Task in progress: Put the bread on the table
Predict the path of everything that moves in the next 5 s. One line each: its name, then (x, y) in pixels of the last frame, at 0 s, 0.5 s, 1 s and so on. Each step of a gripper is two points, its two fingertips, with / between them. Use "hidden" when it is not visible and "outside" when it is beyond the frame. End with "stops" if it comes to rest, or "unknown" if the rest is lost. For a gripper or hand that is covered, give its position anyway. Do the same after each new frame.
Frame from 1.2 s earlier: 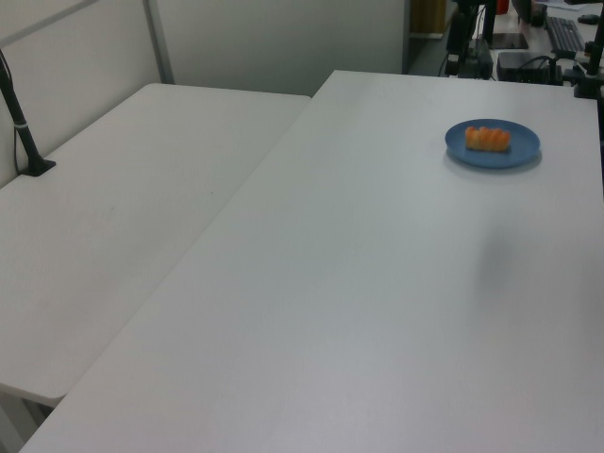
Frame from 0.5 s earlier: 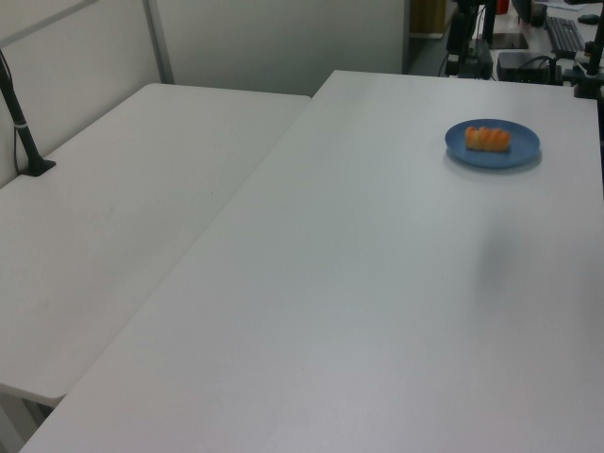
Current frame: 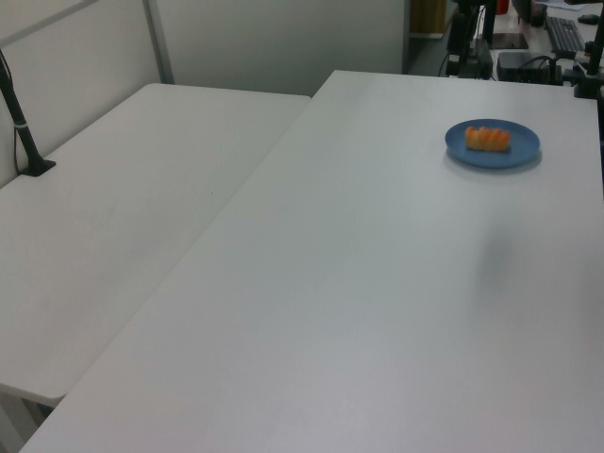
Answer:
golden bread roll: (488, 139) (488, 139) (488, 139) (488, 139) (488, 139) (488, 139) (488, 139) (487, 141) (486, 125) (459, 110) (423, 120)
gripper: (459, 63)/(451, 75) (463, 65)/(461, 78) (484, 46)/(487, 60) (505, 48)/(505, 63) (501, 88)/(498, 105) (494, 113)/(491, 132) (489, 128)/(486, 147) (487, 141)/(486, 151) (487, 130)/(486, 138) (467, 96)/(466, 103) (420, 126)/(420, 133)

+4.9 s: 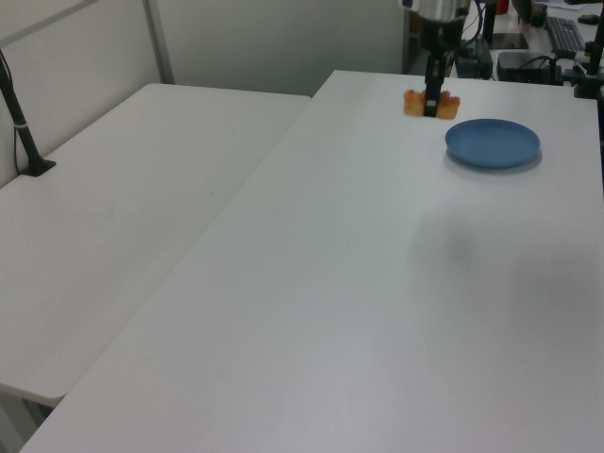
golden bread roll: (431, 105) (398, 166) (334, 247) (305, 302) (295, 323) (289, 331) stops
gripper: (429, 111)/(429, 118) (399, 169)/(397, 177) (333, 251)/(330, 262) (301, 307)/(297, 321) (297, 317)/(292, 334) (295, 297)/(285, 330) (335, 200)/(321, 227) (431, 93)/(411, 108) (491, 46)/(467, 60) (466, 54)/(450, 68) (443, 65)/(433, 79)

